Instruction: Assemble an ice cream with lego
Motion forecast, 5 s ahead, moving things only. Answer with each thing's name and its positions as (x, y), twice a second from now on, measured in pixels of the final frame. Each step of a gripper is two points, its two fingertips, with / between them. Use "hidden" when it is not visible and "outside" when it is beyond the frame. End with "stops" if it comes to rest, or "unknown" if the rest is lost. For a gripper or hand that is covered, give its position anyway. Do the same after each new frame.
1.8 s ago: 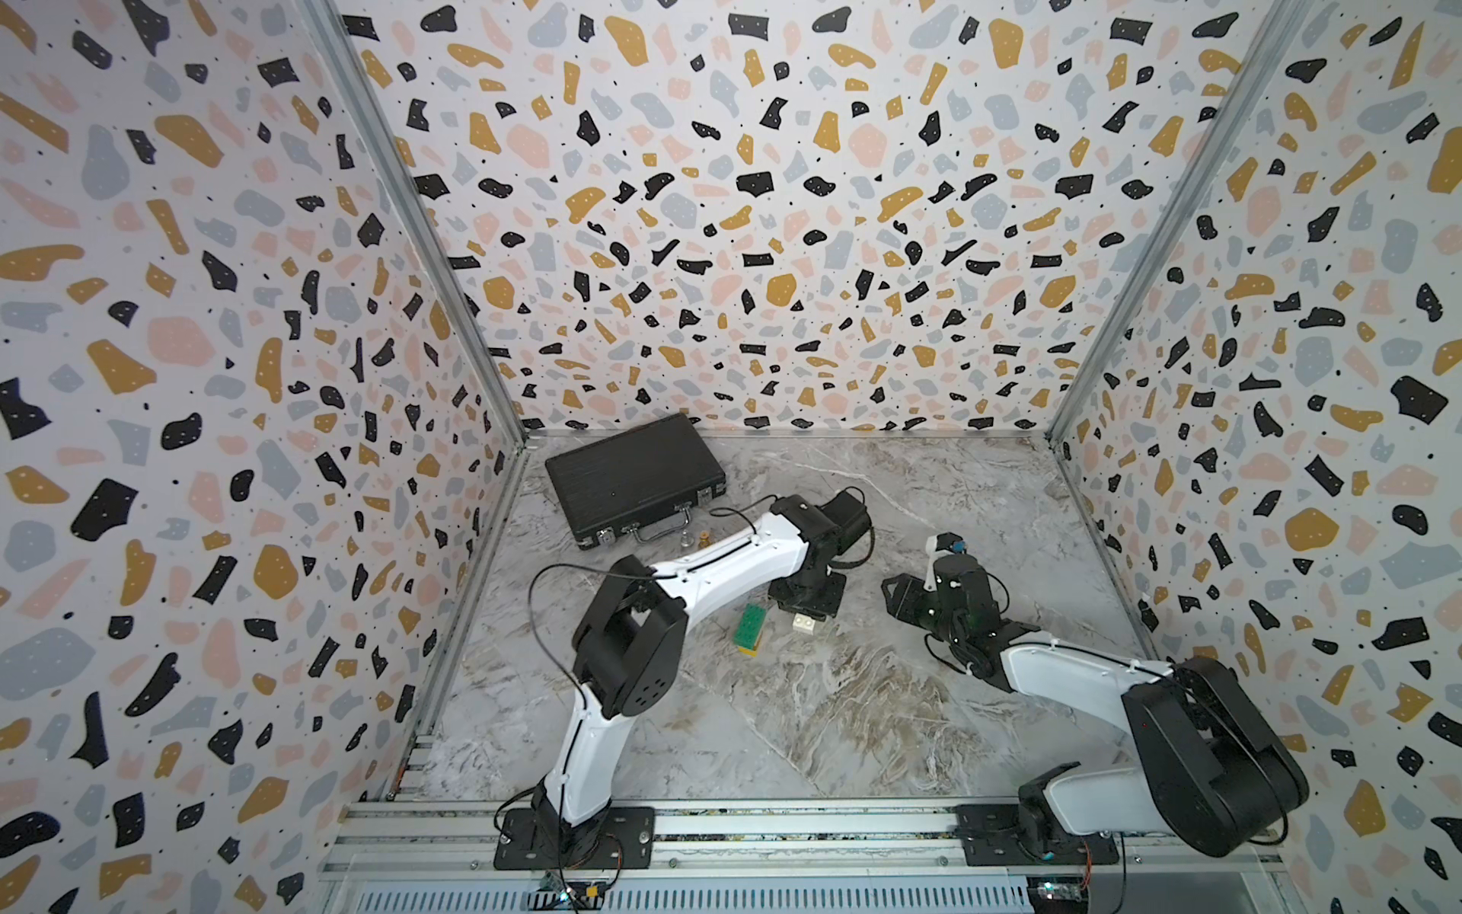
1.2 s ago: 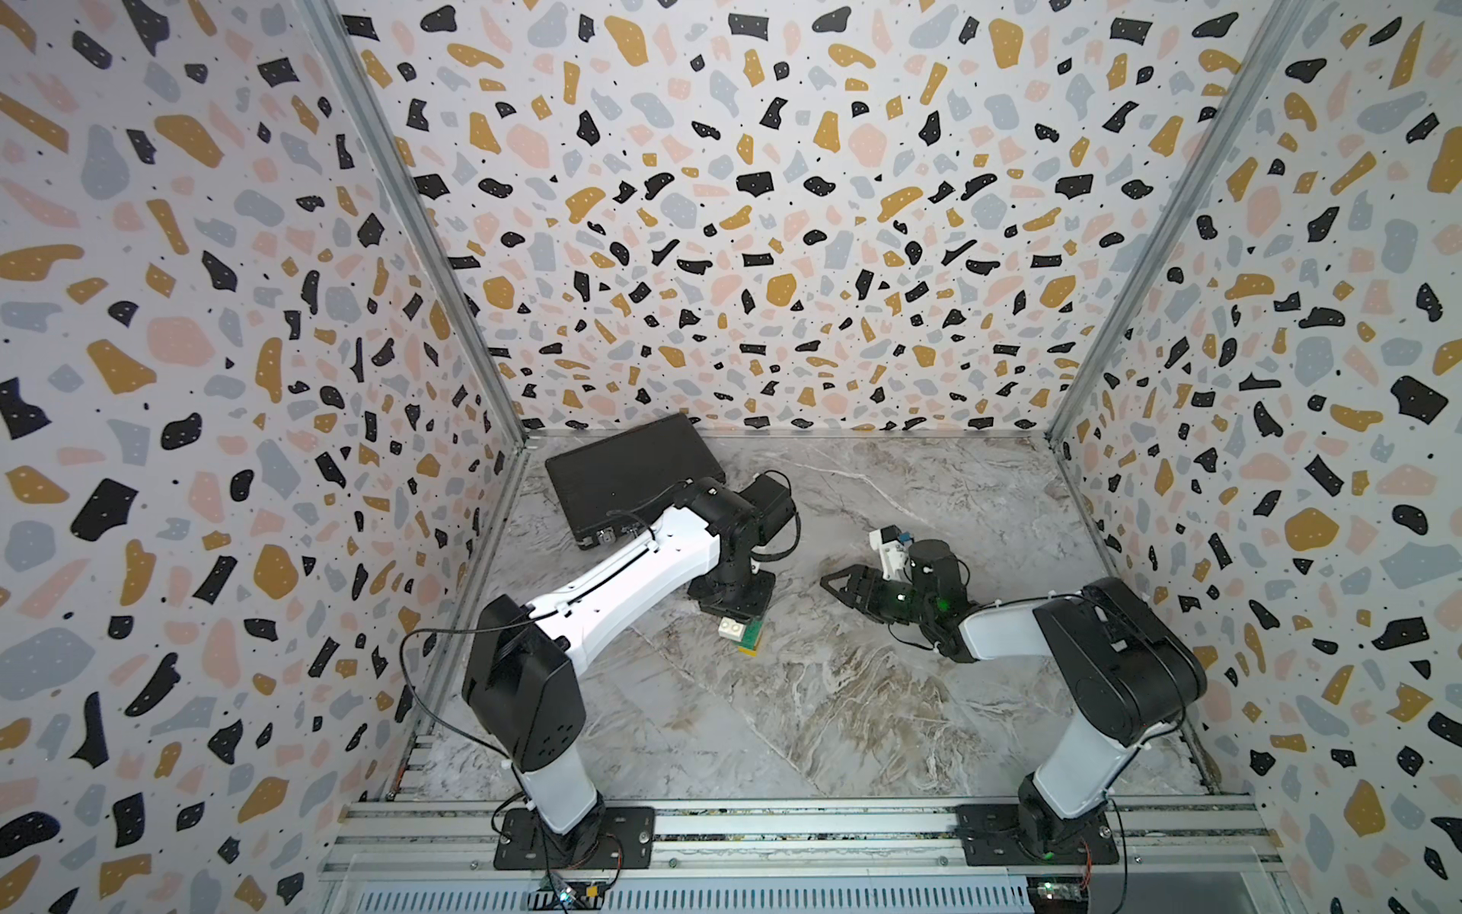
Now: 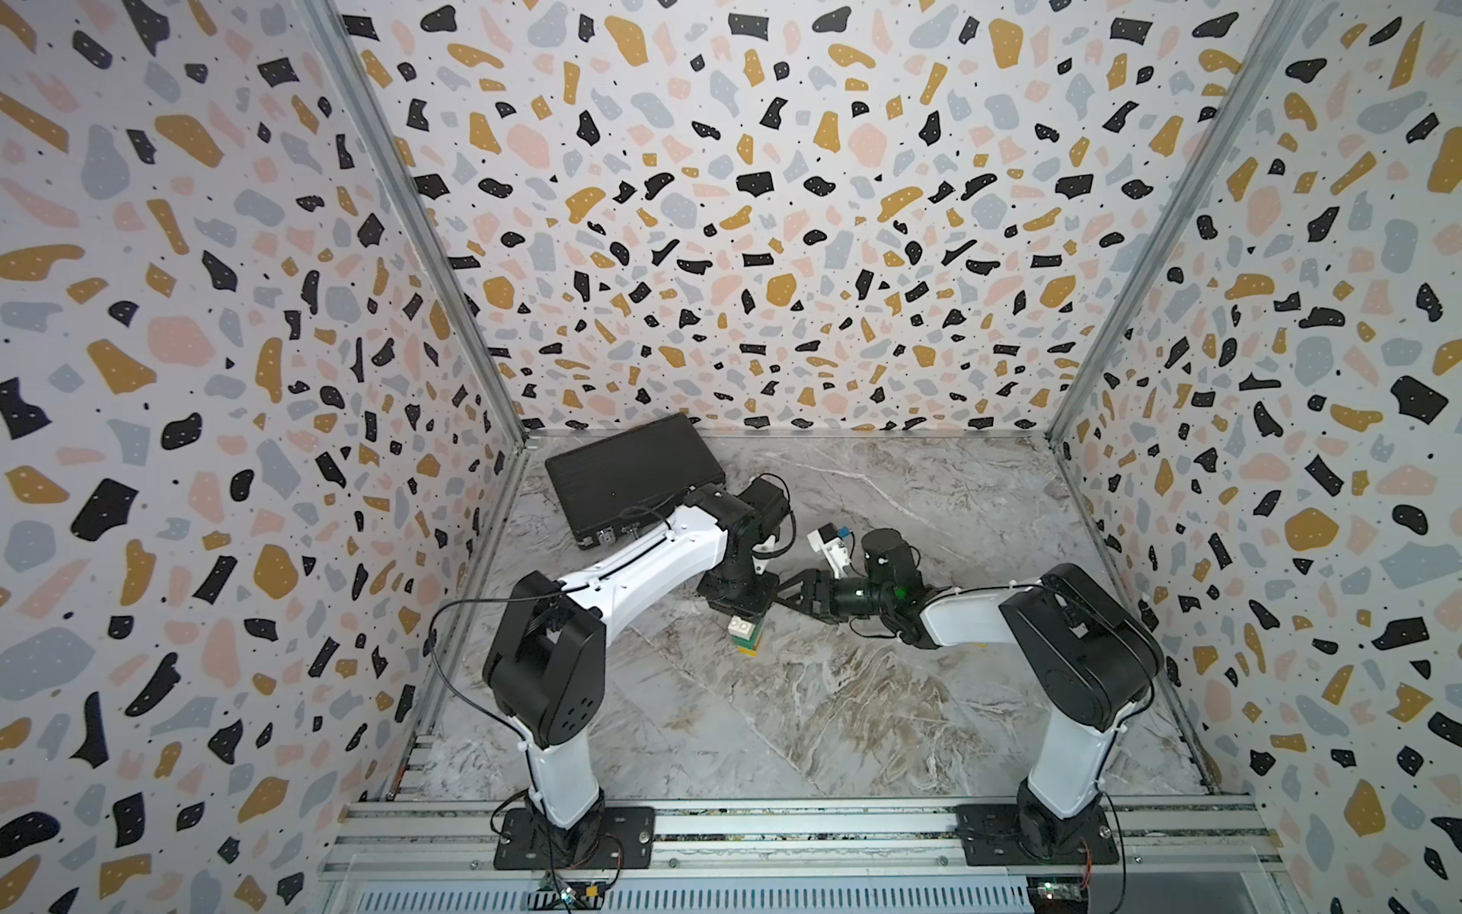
yellow rounded lego brick: hidden hidden hidden hidden hidden hidden hidden (959, 631) (929, 633) (860, 649) (854, 652)
robot's left gripper: (741, 616)/(756, 621) (742, 620)/(757, 625) (745, 624)/(760, 629) (747, 626)/(762, 632) (747, 626)/(762, 632) (735, 636)/(767, 648) (722, 595)/(780, 616) (703, 602)/(761, 623) (707, 601)/(765, 621) (710, 600)/(767, 621) (819, 610)/(859, 647)
robot's right gripper: (770, 594)/(787, 602) (761, 594)/(777, 601) (759, 602)/(774, 609) (756, 606)/(770, 614) (756, 606)/(768, 611) (761, 597)/(782, 604) (868, 541)/(906, 559) (948, 610)/(997, 631) (921, 618)/(948, 629) (846, 637)/(872, 638) (909, 565)/(941, 583)

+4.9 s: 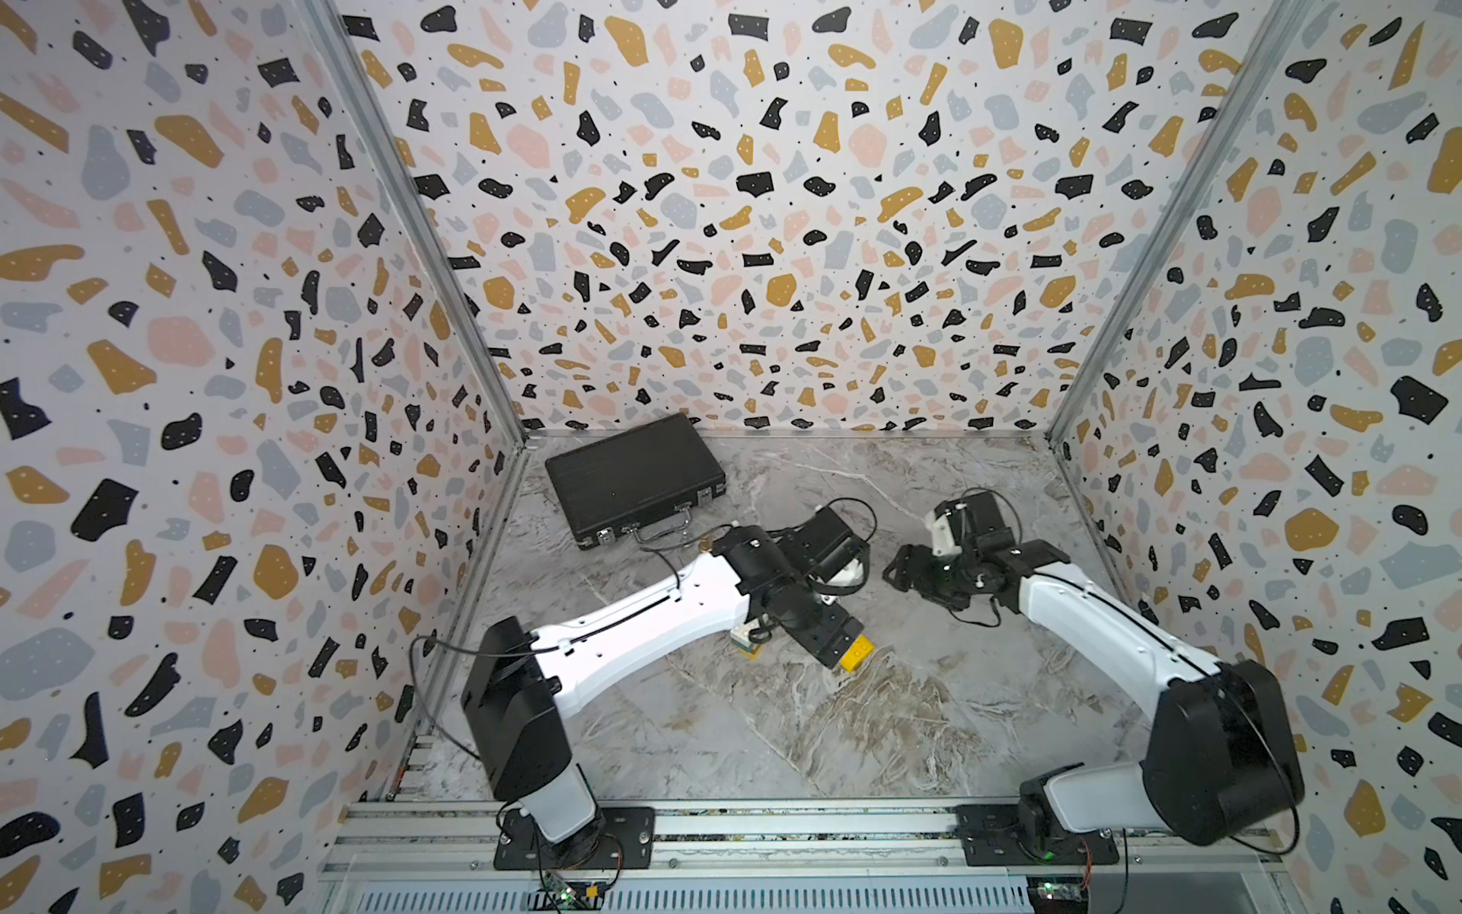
yellow rounded lego brick: (854, 651) (850, 655) (850, 656) (848, 652) (772, 618) (745, 615) stops
robot's left gripper: (799, 608)/(845, 646) (846, 634)/(875, 664) (846, 639)/(868, 658) (851, 647)/(861, 656) (772, 580)/(788, 589) (748, 607)/(763, 614) (742, 617)/(758, 624) stops
robot's right gripper: (886, 575)/(921, 589) (952, 606)/(978, 629) (952, 596)/(976, 618) (952, 596)/(972, 615) (850, 595)/(866, 606) (799, 612)/(817, 615) (792, 620)/(811, 622) (790, 624)/(810, 626) (786, 624)/(807, 627) (780, 607)/(801, 613) (799, 604)/(821, 613)

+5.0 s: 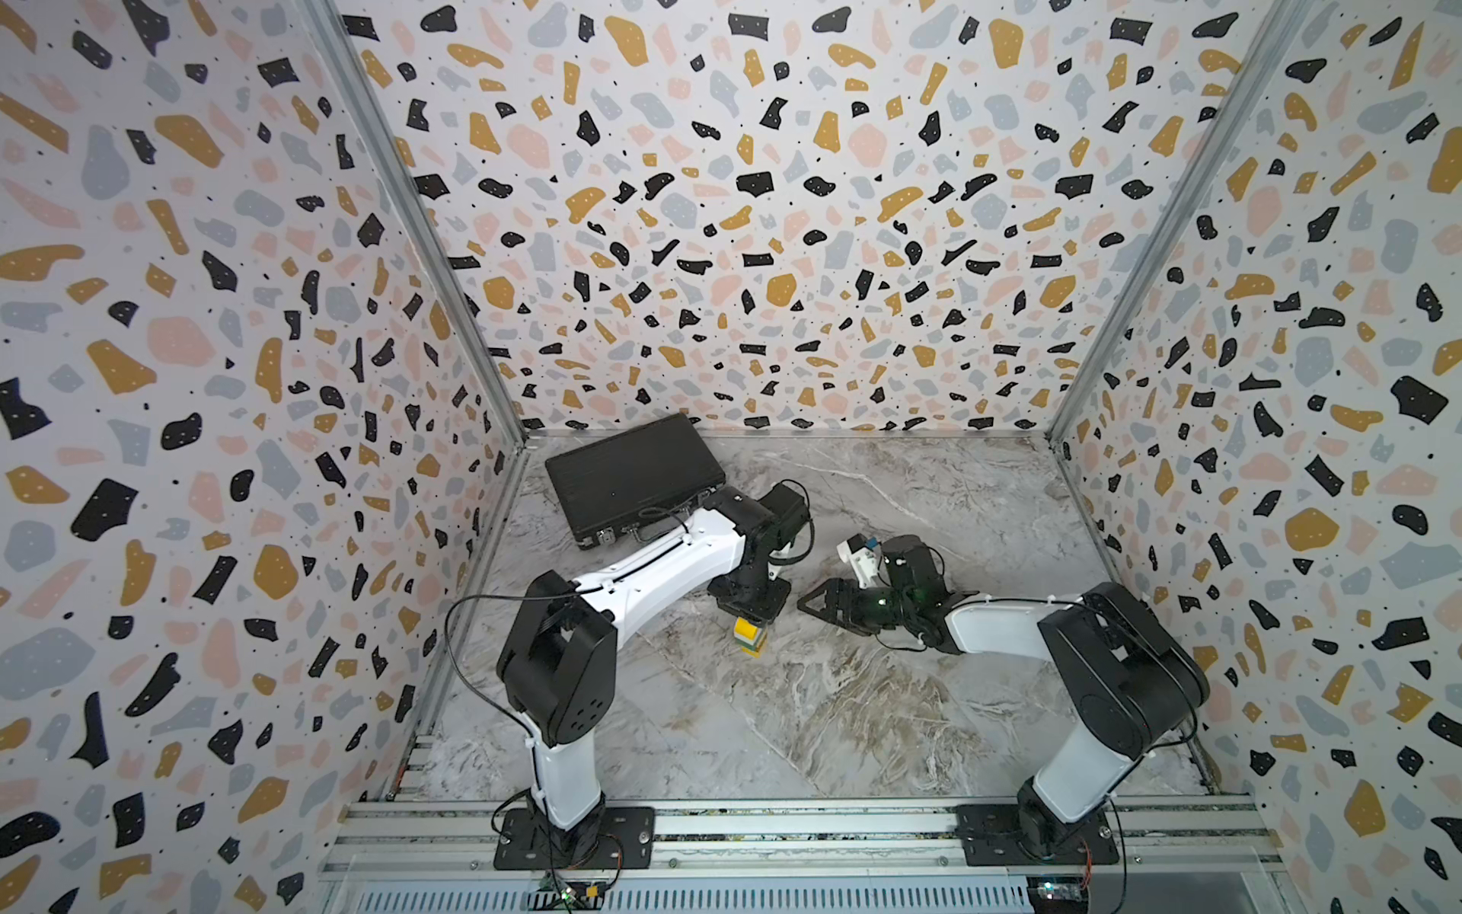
white lego brick: (749, 626) (749, 626) (758, 635) (786, 639) (792, 641) (797, 641) (802, 642) (800, 638) stops
yellow rounded lego brick: (747, 626) (747, 628) (756, 631) (777, 635) (783, 637) (786, 640) (790, 642) (789, 634) (797, 622) stops
green, yellow and brown lego stack: (749, 628) (749, 628) (764, 641) (806, 648) (816, 647) (824, 644) (831, 642) (830, 648) (814, 657) stops
robot's left gripper: (747, 619)/(762, 626) (741, 624)/(770, 636) (755, 626)/(773, 630) (784, 633)/(800, 631) (779, 636)/(807, 626) (742, 627)/(787, 616) (688, 591)/(743, 584) (643, 617)/(705, 616) (638, 614)/(701, 614) (630, 610)/(693, 609) (578, 532)/(647, 515)
robot's right gripper: (798, 605)/(820, 614) (799, 603)/(821, 612) (802, 604)/(824, 612) (849, 584)/(876, 594) (853, 590)/(882, 600) (858, 598)/(887, 608) (865, 611)/(877, 614) (846, 628)/(854, 630) (829, 665)/(838, 667) (828, 676)/(836, 678) (937, 529)/(982, 543)

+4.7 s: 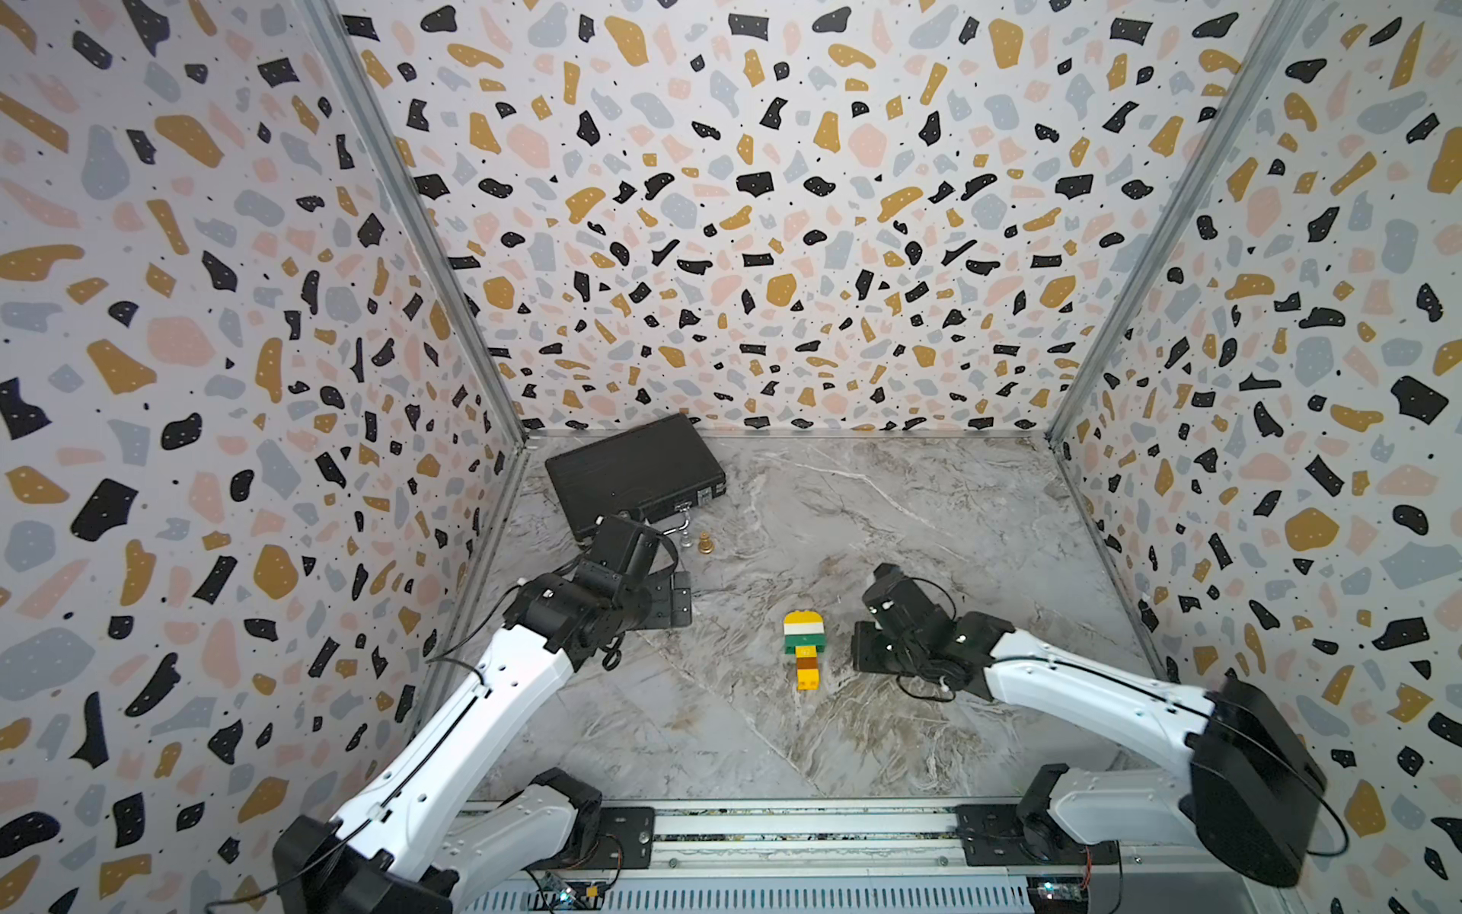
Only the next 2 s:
robot's left gripper: (617, 598)/(682, 593) (554, 514)/(620, 493) (537, 569)/(595, 553) (574, 586)/(630, 580) (575, 571)/(633, 566)
robot's right gripper: (854, 643)/(862, 644) (964, 518)/(1028, 535) (1006, 570)/(1067, 587) (993, 570)/(1050, 585) (978, 565)/(1035, 573)

